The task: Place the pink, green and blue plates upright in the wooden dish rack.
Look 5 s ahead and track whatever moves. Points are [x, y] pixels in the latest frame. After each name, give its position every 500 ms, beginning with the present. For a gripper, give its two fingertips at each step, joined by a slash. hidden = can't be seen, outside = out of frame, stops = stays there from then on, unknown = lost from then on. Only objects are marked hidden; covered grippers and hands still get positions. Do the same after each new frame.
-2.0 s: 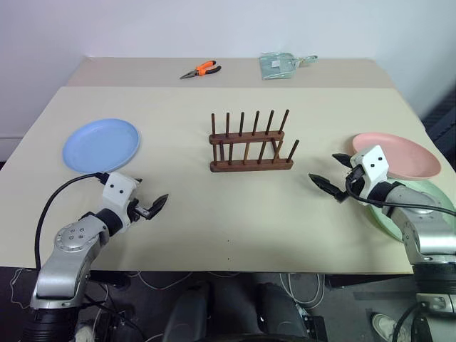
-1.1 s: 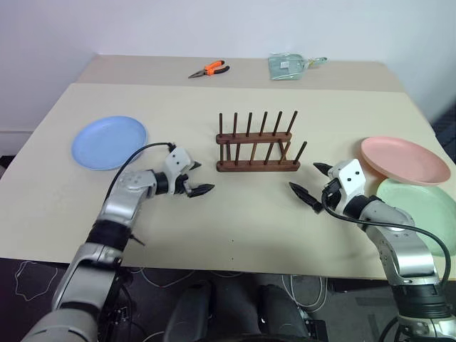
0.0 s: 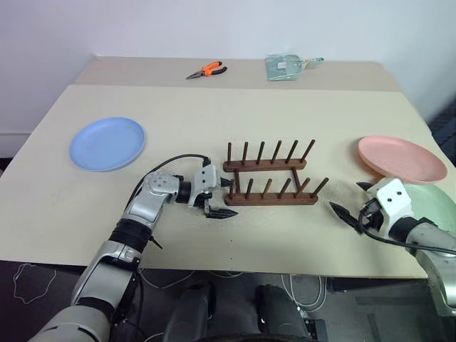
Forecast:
wooden dish rack: [271, 177] [271, 177] [266, 157] [268, 152] stops
pink plate: [403, 160] [403, 160] [395, 159] [399, 159] [378, 135] [352, 106] [330, 86] [314, 129] [326, 132] stops
green plate: [420, 216] [420, 216] [413, 213] [416, 214] [417, 215] [419, 215] [420, 216] [416, 210] [416, 211] [426, 167] [440, 52]
left gripper: [234, 183]/[239, 213] [234, 219]/[235, 225] [239, 180]/[242, 185] [237, 194]/[239, 198] [238, 190]/[241, 194] [232, 185]/[235, 190] [227, 180]/[231, 185] [229, 182]/[233, 187] [237, 187]/[239, 192] [237, 184]/[239, 189] [226, 174]/[229, 178]
right gripper: [328, 202]/[356, 183] [311, 219]/[313, 214] [294, 182]/[297, 180] [353, 175]/[370, 157] [353, 153]/[366, 137] [334, 129]/[342, 122] [316, 113]/[321, 112] [300, 138]/[328, 126] [361, 199]/[383, 185] [373, 166]/[395, 157] [411, 60]/[429, 60]

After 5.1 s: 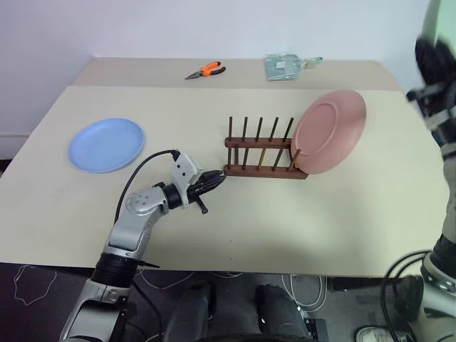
pink plate: [328, 132] [325, 131] [323, 130] [324, 131] [325, 131] [327, 132] [328, 132] [321, 130] stops
green plate: [443, 28] [266, 85] [269, 111] [272, 120] [274, 123] [276, 126] [276, 126] [270, 125] stops
blue plate: [106, 145] [102, 146] [100, 147] [101, 146] [102, 144] [116, 131] [176, 81] [208, 70] [209, 58] [220, 34] [225, 103]
left gripper: [224, 172]/[227, 176] [200, 168]/[204, 172] [205, 174]/[209, 177] [170, 171]/[173, 175] [126, 166]/[128, 172] [99, 151]/[100, 156] [135, 97]/[138, 101] [154, 77]/[152, 81] [122, 68]/[127, 78] [144, 159]/[171, 168] [180, 171]/[202, 184]
right gripper: [419, 39]/[436, 40] [266, 67]/[271, 68] [267, 87]/[271, 88] [248, 108]/[256, 95] [226, 134]/[238, 103] [208, 154]/[222, 110] [207, 152]/[214, 111] [208, 138]/[204, 116] [206, 114]/[207, 108] [205, 64]/[220, 60] [218, 90]/[225, 91]

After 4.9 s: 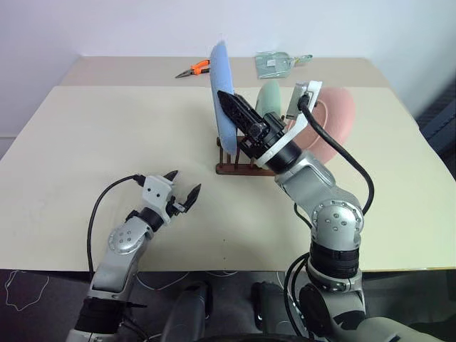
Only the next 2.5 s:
pink plate: [318, 128] [318, 128] [323, 130] [325, 131] [319, 129] [309, 127]
blue plate: [224, 98] [231, 124] [235, 124] stops
left gripper: [178, 170]/[201, 184] [187, 172]/[209, 187] [190, 173]/[212, 189] [193, 175]/[215, 191] [201, 175]/[222, 193] [202, 176]/[222, 194]
right gripper: [217, 91]/[224, 92] [219, 83]/[231, 85] [266, 54]/[299, 38] [345, 67]/[385, 45] [344, 124]/[349, 113] [330, 123]/[333, 115]

